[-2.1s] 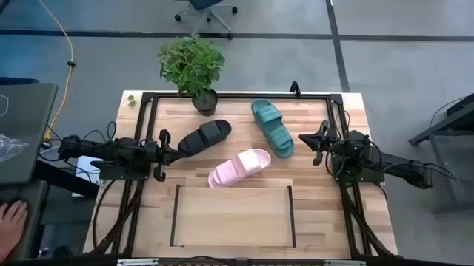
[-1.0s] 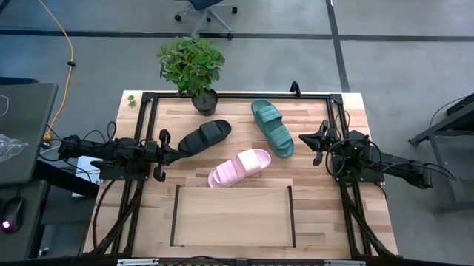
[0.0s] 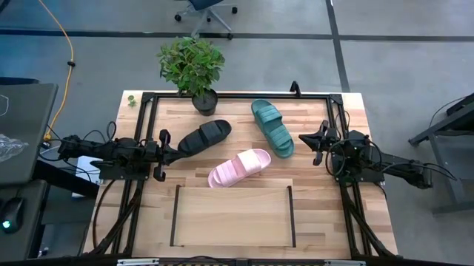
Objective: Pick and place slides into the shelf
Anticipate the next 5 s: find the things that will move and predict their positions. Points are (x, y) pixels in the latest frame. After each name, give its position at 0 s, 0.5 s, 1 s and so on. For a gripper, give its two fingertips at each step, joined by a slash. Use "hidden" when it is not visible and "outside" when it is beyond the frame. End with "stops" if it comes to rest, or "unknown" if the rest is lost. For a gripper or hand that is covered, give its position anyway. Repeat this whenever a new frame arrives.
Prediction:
robot's left gripper: (186, 155)/(186, 155) (186, 155)/(186, 155) (186, 155)/(186, 155) (186, 155)/(186, 155) (185, 152)/(185, 152) (184, 151)/(184, 151) (179, 143)/(179, 143) (167, 132)/(167, 132) (169, 127)/(169, 127) (174, 130)/(174, 130) (178, 134)/(178, 134)
robot's right gripper: (299, 136)/(299, 136) (299, 136)/(299, 136) (299, 136)/(299, 136) (299, 136)/(299, 136) (299, 135)/(299, 135) (300, 134)/(300, 134) (316, 117)/(316, 117) (332, 107)/(332, 107) (325, 102)/(325, 102) (321, 94)/(321, 94) (315, 97)/(315, 97)

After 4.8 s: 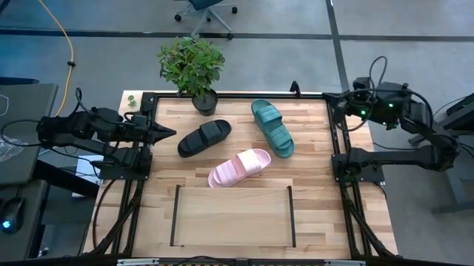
robot's right gripper: (319, 95)/(319, 95) (311, 97)/(311, 97) (301, 96)/(301, 96) (302, 95)/(302, 95) (288, 106)/(288, 106) (279, 113)/(279, 113) (280, 113)/(281, 113) (277, 115)/(278, 118) (273, 117)/(274, 120) (273, 117)/(273, 120) (277, 117)/(277, 121)

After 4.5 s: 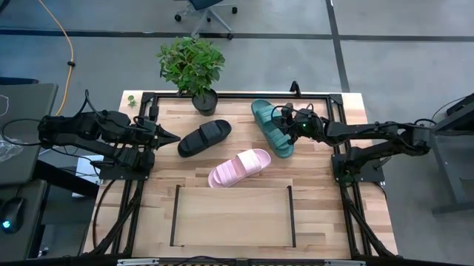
teal slide sandal: (273, 129) (273, 129) (273, 129) (273, 129) (273, 129) (273, 128) (274, 126) (274, 124) (274, 121) (275, 116) (277, 111)
robot's right gripper: (273, 117)/(273, 120) (277, 117)/(277, 121) (272, 116)/(272, 120) (265, 116)/(267, 120) (268, 113)/(269, 116) (270, 113)/(270, 115) (270, 112)/(270, 112) (271, 111)/(271, 111) (269, 107)/(269, 107) (271, 102)/(271, 102) (274, 98)/(274, 98)

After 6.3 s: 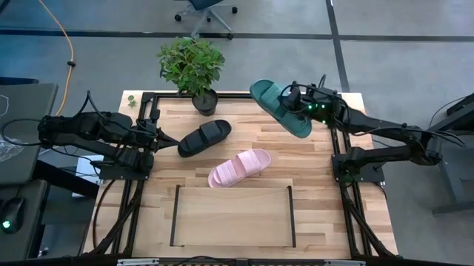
teal slide sandal: (281, 109) (287, 106) (291, 106) (289, 113) (288, 119) (289, 118) (286, 115) (276, 125) (271, 143) (272, 163) (272, 178)
robot's right gripper: (278, 97)/(278, 97) (286, 92)/(286, 92) (284, 101)/(284, 101) (281, 111)/(281, 111) (281, 119)/(281, 119) (282, 120)/(282, 120) (283, 118)/(283, 118) (278, 133)/(278, 133) (277, 152)/(277, 152) (279, 179)/(279, 179) (282, 192)/(282, 192)

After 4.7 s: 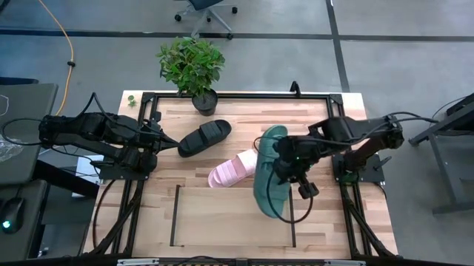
teal slide sandal: (272, 171) (271, 183) (270, 192) (270, 199) (274, 210) (275, 220) (274, 227) (274, 228) (273, 225) stops
robot's left gripper: (180, 145)/(180, 145) (179, 145)/(179, 145) (178, 148)/(178, 148) (177, 152)/(177, 152) stops
robot's right gripper: (280, 184)/(280, 184) (282, 197)/(282, 197) (272, 201)/(272, 201) (278, 213)/(278, 213) (284, 225)/(284, 225) (284, 236)/(284, 236) (282, 241)/(282, 241) (281, 243)/(281, 243) (279, 240)/(279, 240) (280, 238)/(280, 238) (277, 236)/(277, 236)

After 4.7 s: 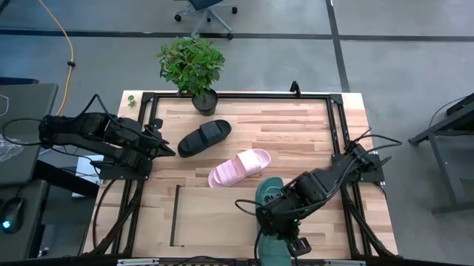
robot's right gripper: (280, 237)/(280, 237) (278, 235)/(278, 235) (277, 233)/(277, 233) (277, 233)/(277, 233) (278, 235)/(278, 235) (278, 235)/(278, 235) (278, 235)/(276, 231) (275, 229)/(273, 225) (273, 226)/(272, 220) (266, 212)/(264, 206) (250, 183)/(250, 177)

